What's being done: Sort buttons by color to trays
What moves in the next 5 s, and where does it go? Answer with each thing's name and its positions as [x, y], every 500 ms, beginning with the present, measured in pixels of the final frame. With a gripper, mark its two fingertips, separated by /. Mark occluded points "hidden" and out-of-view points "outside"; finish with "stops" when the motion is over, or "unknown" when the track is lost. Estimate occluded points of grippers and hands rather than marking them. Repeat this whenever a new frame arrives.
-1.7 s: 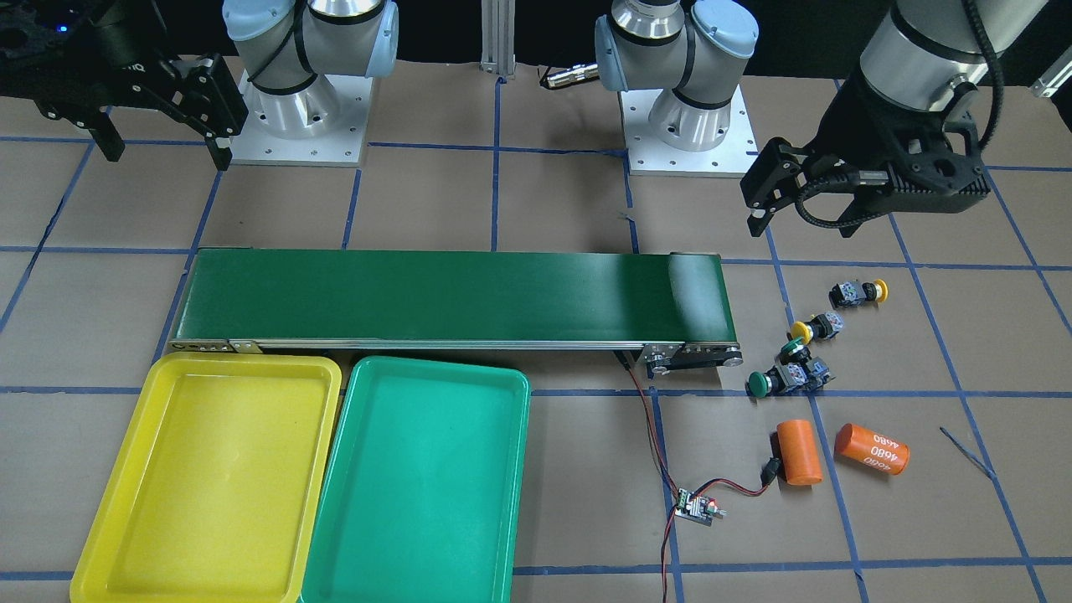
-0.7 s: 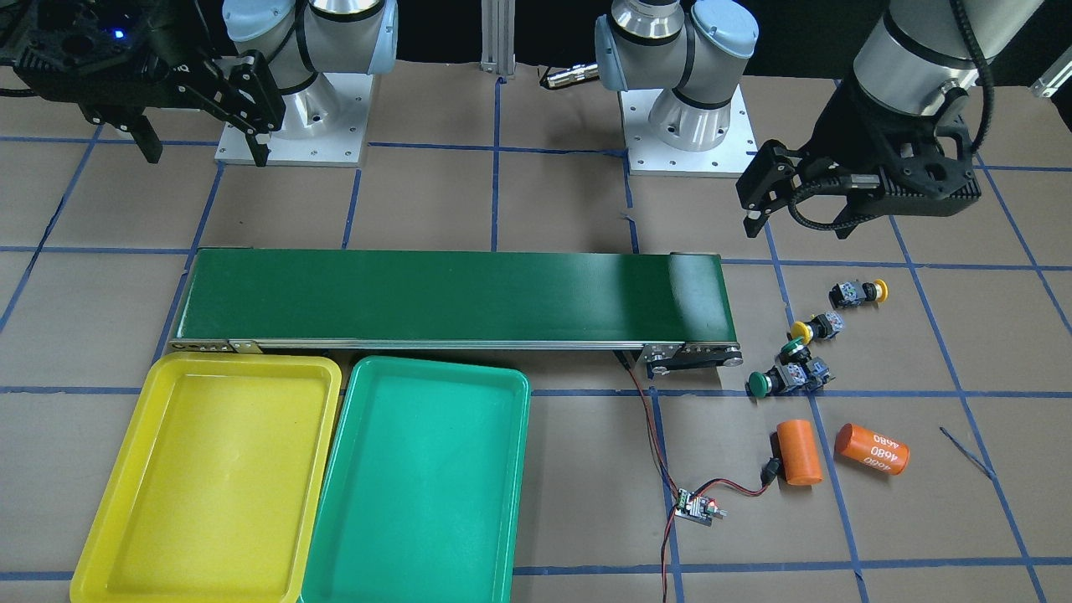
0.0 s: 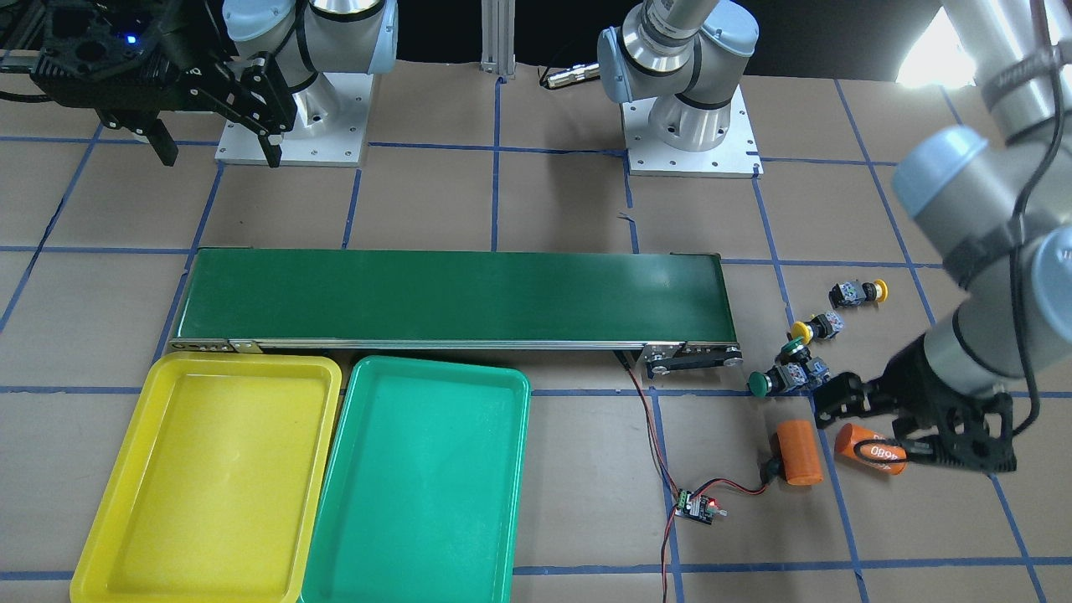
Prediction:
plain orange cylinder: [799, 452] [799, 454] [799, 456] [796, 433] [792, 410] [703, 337] [679, 302] [661, 281] [652, 280] [641, 281] [630, 282]
robot's left gripper: [887, 428]/[816, 419] [847, 455]/[785, 445] [826, 446]/[770, 437] [811, 444]/[780, 439] [799, 397]/[765, 388] [704, 307]/[674, 288] [681, 280]/[661, 256] [685, 289]/[668, 264] [699, 297]/[668, 253] [786, 345]/[744, 296] [820, 390]/[781, 339]

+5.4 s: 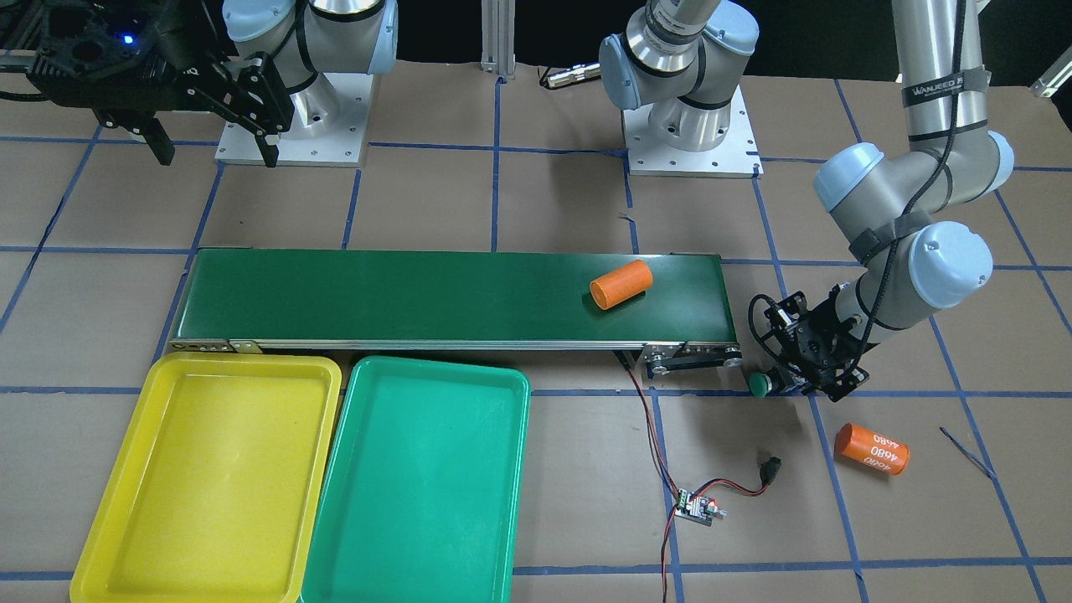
plain orange cylinder: [620, 283] [612, 285] [599, 285] [585, 285] [574, 284] [563, 283] [550, 283] [538, 283] [526, 283] [514, 283] [503, 283]
green push button: [775, 382] [775, 382] [783, 381] [791, 380] [735, 340] [676, 300] [657, 300] [643, 299] [631, 299] [620, 298] [609, 298]
robot's left gripper: [802, 389]/[766, 340] [795, 405]/[761, 362] [793, 404]/[773, 383] [810, 395]/[782, 379] [747, 333]/[718, 329] [681, 295]/[654, 296] [693, 298]/[645, 300] [799, 333]/[742, 339] [848, 351]/[799, 360] [840, 363]/[793, 373] [826, 369]/[797, 374]

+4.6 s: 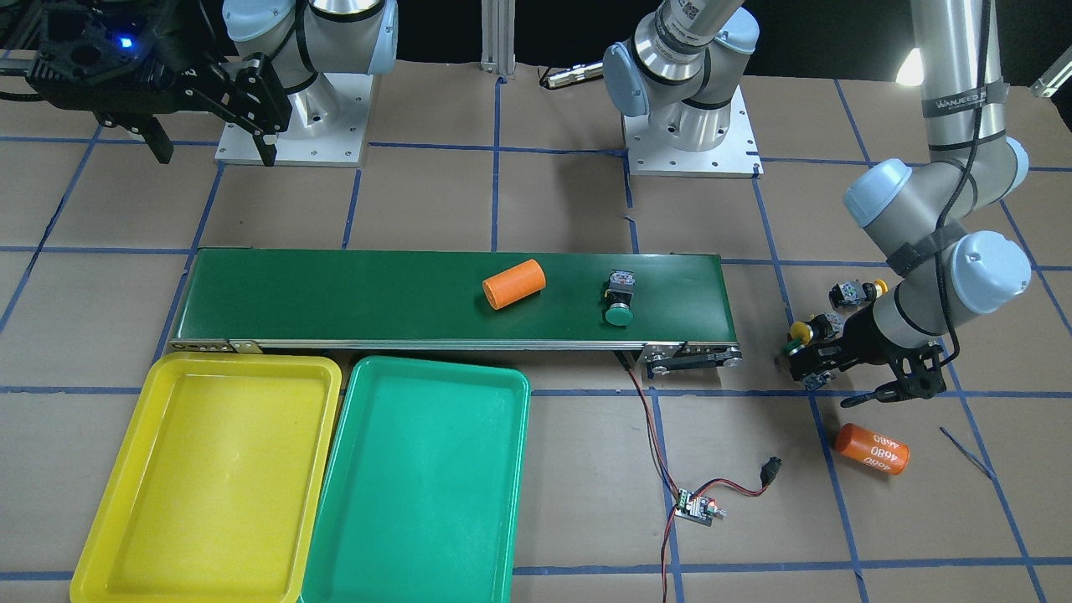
plain orange cylinder: [513, 283] [502, 283] [491, 283] [479, 283] [467, 283] [456, 283] [444, 284] [434, 284] [422, 285] [410, 285] [398, 285]
green push button: [618, 298] [607, 298] [596, 298] [585, 298] [574, 298] [563, 298] [551, 298] [539, 297] [528, 296] [516, 296] [504, 296]
green push button: [807, 365] [801, 353] [796, 342] [757, 329] [705, 316] [652, 303] [635, 301] [623, 301] [611, 301] [600, 301] [588, 301]
robot's left gripper: [838, 364]/[792, 374] [824, 369]/[801, 373] [821, 353]/[801, 355] [721, 309]/[699, 309] [670, 304]/[649, 304] [721, 308]/[664, 309] [839, 312]/[773, 324] [924, 327]/[864, 336] [893, 343]/[839, 346] [851, 339]/[799, 330] [844, 339]/[791, 324]
robot's right gripper: [268, 163]/[173, 159] [268, 162]/[173, 159] [269, 163]/[174, 160] [269, 164]/[173, 160] [269, 164]/[174, 160] [269, 163]/[174, 160] [269, 156]/[176, 153] [278, 179]/[189, 170] [317, 224]/[244, 216] [331, 242]/[263, 235] [335, 248]/[269, 241]

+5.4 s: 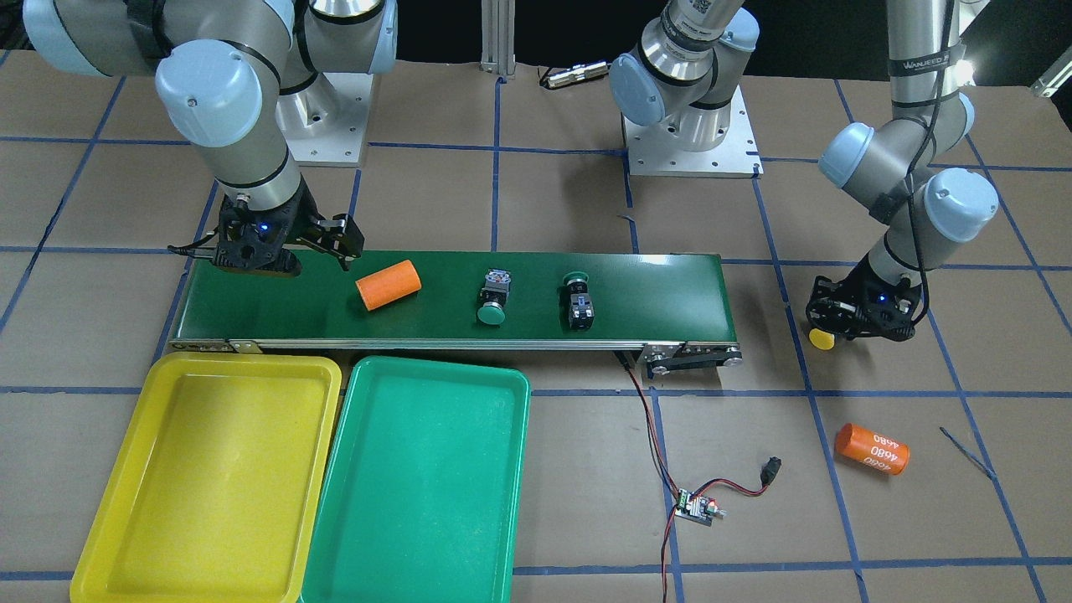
plain orange cylinder: [387, 285] [375, 285] [362, 285] [350, 285] [341, 285] [331, 285] [319, 286] [305, 287] [294, 289] [284, 291] [274, 293]
green push button: [494, 296] [482, 296] [469, 296] [458, 296] [448, 296] [439, 296] [426, 296] [413, 296] [401, 296] [390, 296] [380, 296]
green push button: [578, 301] [566, 301] [554, 301] [543, 301] [533, 301] [524, 300] [511, 300] [498, 300] [487, 300] [477, 300] [467, 300]
yellow push button: [831, 327] [801, 325] [772, 324] [741, 322] [699, 312] [657, 303] [640, 301] [627, 300] [616, 300] [607, 300] [597, 300]
robot's left gripper: [850, 336]/[809, 322] [855, 336]/[827, 327] [809, 333]/[780, 329] [747, 320]/[719, 320] [670, 301]/[643, 305] [678, 294]/[639, 302] [759, 293]/[704, 305] [860, 283]/[805, 286] [887, 274]/[837, 277] [886, 279]/[838, 278] [876, 290]/[830, 286]
robot's right gripper: [344, 264]/[279, 258] [364, 262]/[301, 260] [375, 259]/[312, 258] [376, 259]/[314, 258] [377, 261]/[314, 259] [377, 261]/[314, 260] [377, 262]/[314, 261] [376, 272]/[314, 270] stops

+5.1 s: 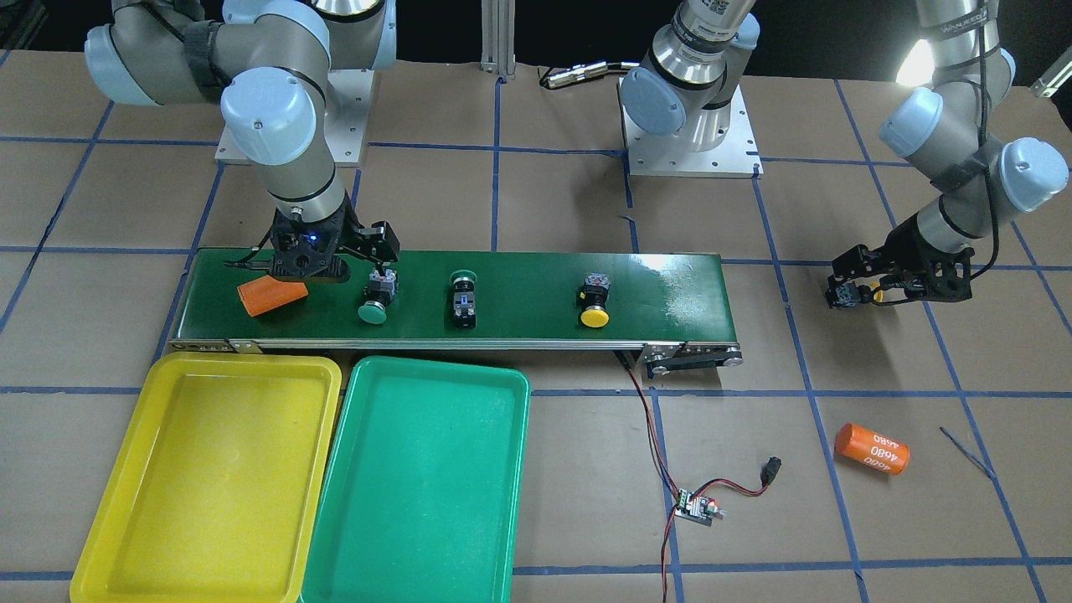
plain orange cylinder: [271, 293] [260, 293] [248, 293] [230, 293] [219, 293] [208, 301] [197, 308] [185, 315] [164, 313] [141, 330] [117, 347]
green push button: [377, 296] [365, 296] [353, 296] [345, 298] [340, 298] [357, 350] [374, 403] [389, 447] stops
green push button: [464, 300] [451, 300] [439, 300] [422, 299] [412, 298] [400, 298] [387, 298] [374, 298] [355, 300] [345, 312] [335, 323]
yellow push button: [595, 300] [583, 300] [571, 300] [555, 300] [546, 300] [533, 300] [520, 300] [507, 300] [491, 300] [480, 299] [470, 299]
yellow push button: [858, 293] [858, 293] [858, 293] [856, 293] [849, 293] [781, 292] [713, 291] [652, 290] [635, 293] [624, 293] [614, 293]
robot's left gripper: [878, 291]/[832, 288] [883, 292]/[836, 289] [871, 294]/[826, 291] [875, 295]/[835, 296] [846, 296]/[800, 294] [756, 303]/[709, 296] [687, 295]/[640, 288] [681, 289]/[626, 284] [739, 311]/[678, 306] [887, 379]/[816, 364] [940, 442]/[871, 421]
robot's right gripper: [381, 270]/[319, 269] [380, 270]/[319, 270] [379, 276]/[318, 275] [371, 283]/[325, 282] [351, 297]/[324, 296] [349, 384]/[318, 384] [373, 424]/[337, 424] [378, 390]/[310, 391] [369, 303]/[304, 307] [369, 291]/[315, 294] [340, 309]/[318, 310]

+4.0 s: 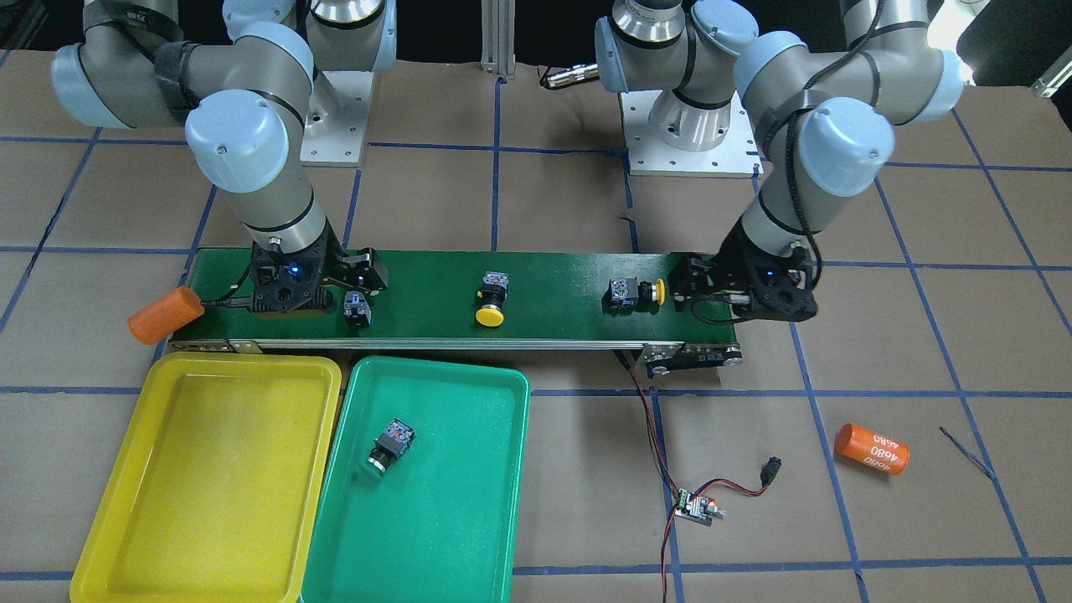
plain orange cylinder: [164, 313] [141, 330] [117, 347] [98, 360] [101, 348] [102, 345] stops
orange cylinder with white print: [871, 447] [871, 447] [871, 447] [871, 447] [871, 447] [871, 447] [871, 447] [832, 412] [776, 364] [721, 315] [691, 303]
green push button: [355, 300] [345, 312] [335, 323] [330, 349] [353, 457] [359, 465] [365, 472] stops
yellow push button: [491, 300] [480, 299] [470, 299] [459, 298] [444, 298] [431, 298] [417, 298] [404, 298] [392, 298] [379, 298] [366, 298]
yellow push button: [635, 293] [624, 293] [614, 293] [603, 293] [588, 293] [575, 293] [563, 293] [551, 293] [538, 293] [526, 293] [514, 293]
robot's left gripper: [739, 311]/[678, 306] [887, 379]/[816, 364] [940, 442]/[871, 421] [920, 471]/[857, 444] [912, 470]/[851, 444] [909, 465]/[849, 443] [900, 462]/[842, 441] [888, 456]/[833, 438] [866, 411]/[810, 405] [753, 323]/[696, 324] [693, 297]/[639, 297]
robot's right gripper: [369, 303]/[304, 307] [369, 291]/[315, 294] [340, 309]/[318, 310] [349, 385]/[324, 386] [360, 433]/[324, 436] [338, 396]/[264, 402] [305, 303]/[235, 307] [325, 285]/[261, 286] [334, 285]/[271, 284] [339, 285]/[277, 282] [380, 283]/[318, 278]

